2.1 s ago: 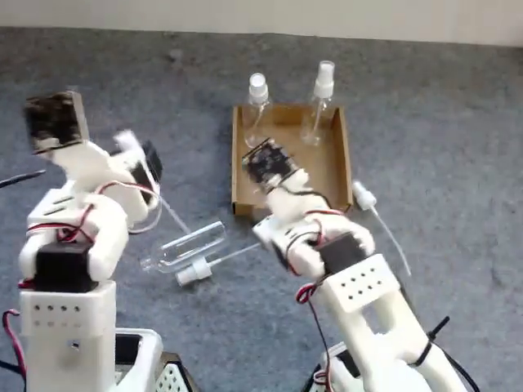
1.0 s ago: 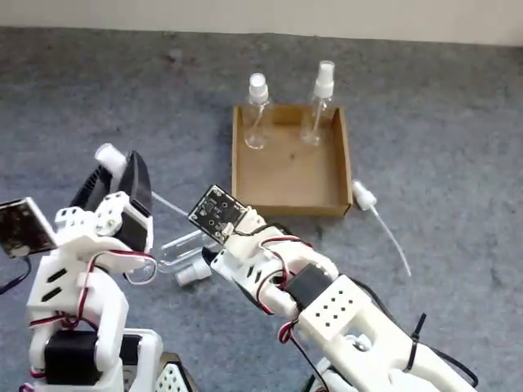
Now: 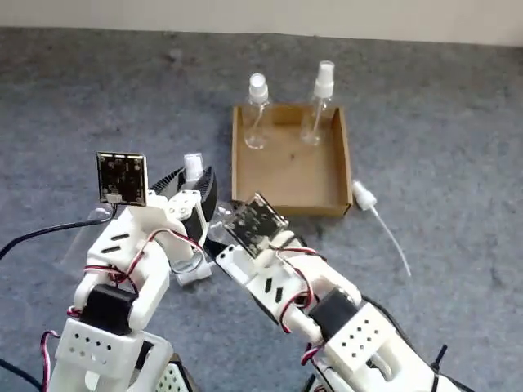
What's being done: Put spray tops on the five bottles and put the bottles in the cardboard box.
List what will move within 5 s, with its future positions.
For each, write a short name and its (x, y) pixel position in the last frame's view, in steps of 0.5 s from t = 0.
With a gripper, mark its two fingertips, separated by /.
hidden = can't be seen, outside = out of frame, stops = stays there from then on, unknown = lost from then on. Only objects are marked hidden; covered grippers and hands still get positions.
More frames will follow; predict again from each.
white spray top with tube: (201, 186) (219, 189) (225, 188) (238, 172) (244, 128) (224, 117) (241, 138) (266, 118) (274, 98) (268, 106) (259, 122)
clear plastic bottle: (237, 231) (250, 229) (253, 225) (260, 206) (259, 161) (239, 149) (246, 164) (265, 145) (273, 130) (267, 137) (259, 150)
left gripper: (184, 168)/(210, 167) (202, 174)/(230, 174) (196, 180)/(234, 182) (186, 184)/(230, 189) (182, 184)/(231, 197) (194, 179)/(244, 207) (195, 175)/(245, 199) (181, 171)/(219, 182) (168, 167)/(188, 170) (168, 167)/(181, 169) (168, 167)/(181, 169)
right gripper: (204, 242)/(239, 211) (221, 238)/(248, 200) (224, 232)/(250, 194) (229, 206)/(261, 176) (227, 159)/(267, 139) (207, 152)/(248, 133) (217, 158)/(257, 143) (241, 137)/(279, 129) (252, 121)/(287, 116) (245, 126)/(282, 122) (239, 140)/(275, 136)

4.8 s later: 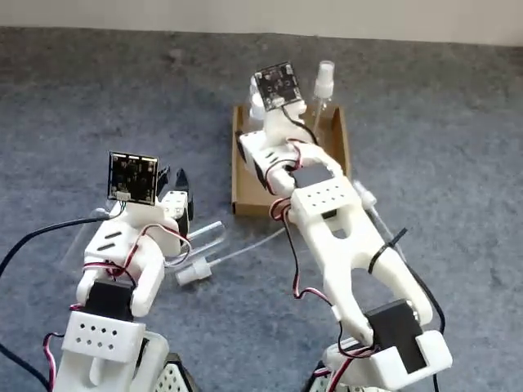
white spray top with tube: (260, 116) (259, 129) (259, 128) (260, 129) (261, 134) stops
clear plastic bottle: (260, 145) (259, 155) stops
left gripper: (168, 167)/(181, 169) (168, 167)/(181, 169) (168, 167)/(181, 169) (168, 167)/(181, 169) (168, 167)/(181, 169) (168, 167)/(181, 169) (166, 171)/(179, 174) (156, 195)/(169, 201) (147, 214)/(160, 222) outside outside
right gripper: (239, 133)/(275, 131) (239, 146)/(275, 142) (238, 143)/(275, 140) (238, 143)/(276, 141) (240, 145)/(280, 142) (240, 143)/(286, 138) (259, 149)/(305, 144) (320, 218)/(360, 210) (355, 273)/(387, 260) (284, 269)/(299, 248) (213, 265)/(212, 235)

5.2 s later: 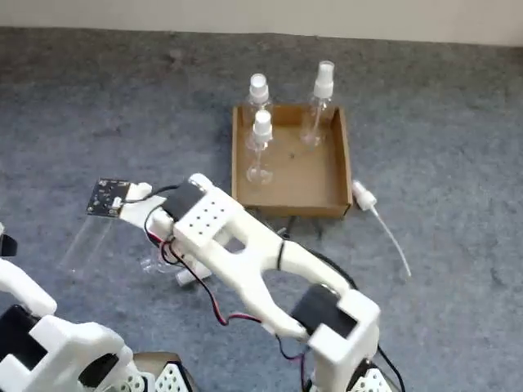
clear plastic bottle: (186, 248) (185, 248) (185, 248) hidden hidden (190, 211) hidden hidden hidden (463, 237) (463, 237)
white spray top with tube: (217, 261) (217, 261) (217, 265) (220, 274) (224, 282) stops
left gripper: outside outside outside outside outside outside outside (41, 233)/(55, 238) (84, 236)/(98, 240) (108, 239)/(123, 241) (114, 243)/(128, 243)
right gripper: (185, 263)/(177, 230) (178, 266)/(174, 232) (179, 267)/(174, 237) (180, 270)/(174, 243) (178, 252)/(178, 226) (222, 222)/(235, 201) (340, 217)/(363, 208) (446, 222)/(474, 223) (443, 233)/(473, 232) (416, 216)/(447, 215) (360, 190)/(392, 183)

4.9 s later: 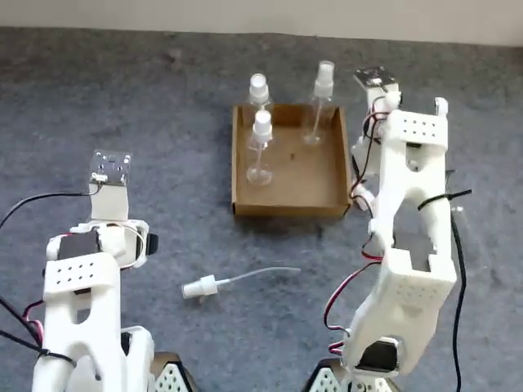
white spray top with tube: (377, 216) (378, 217) hidden hidden hidden hidden hidden hidden hidden (209, 247) (210, 248)
right gripper: (361, 187)/(394, 180) (356, 204)/(382, 195) (362, 204)/(385, 197) (368, 205)/(388, 198) (373, 205)/(391, 199) (373, 196)/(390, 190) (372, 187)/(389, 182) (337, 191)/(354, 185) (253, 217)/(269, 207) (206, 236)/(223, 224) (311, 231)/(332, 223)

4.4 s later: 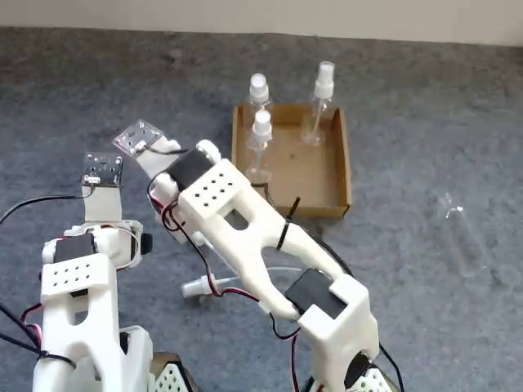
clear plastic bottle: (463, 237) (463, 237) (463, 237) hidden hidden hidden (400, 314) (398, 315) (387, 309) (396, 314) hidden
white spray top with tube: (209, 247) (210, 248) (211, 249) (211, 249) (211, 249) (211, 249) (205, 246) (198, 242) (193, 241) stops
left gripper: (109, 243)/(123, 243) (117, 239)/(131, 238) (124, 234)/(139, 234) (148, 230)/(163, 232) (164, 227)/(182, 230) (171, 228)/(195, 230) (174, 228)/(197, 228) (176, 224)/(195, 226) (178, 220)/(195, 225) stops
right gripper: (186, 237)/(201, 225) (290, 232)/(310, 224) (394, 227)/(419, 223) (437, 227)/(469, 226) (432, 232)/(471, 231) (433, 223)/(465, 224) (434, 215)/(461, 218) (424, 218)/(452, 221) (403, 262)/(431, 257) (379, 303)/(407, 290) (387, 297)/(414, 290)

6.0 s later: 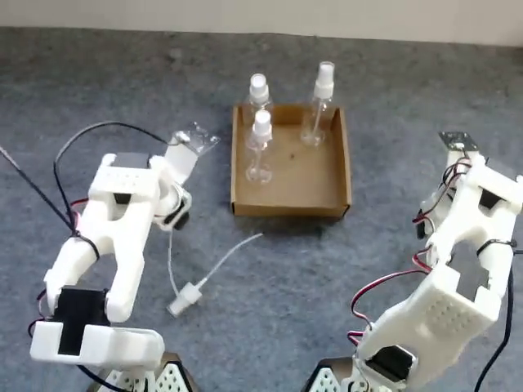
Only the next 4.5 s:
white spray top with tube: (172, 239) (163, 249) (163, 254) (157, 256) (154, 256) (154, 258) (154, 258) (154, 258) (154, 245) (137, 179)
left gripper: (161, 214)/(176, 223) (158, 215)/(174, 225) (157, 212)/(176, 221) (156, 229)/(176, 238) (154, 232)/(172, 238) (154, 234)/(172, 240) (154, 234)/(172, 240) (154, 234)/(172, 240) (152, 215)/(170, 220) (123, 153)/(150, 150)
right gripper: (426, 238)/(454, 237) (426, 239)/(454, 237) (425, 240)/(454, 238) (425, 240)/(454, 238) (425, 238)/(464, 236) (431, 249)/(480, 251) (439, 256)/(487, 261) (427, 256)/(471, 255) (409, 199)/(442, 198) (329, 226)/(358, 215)

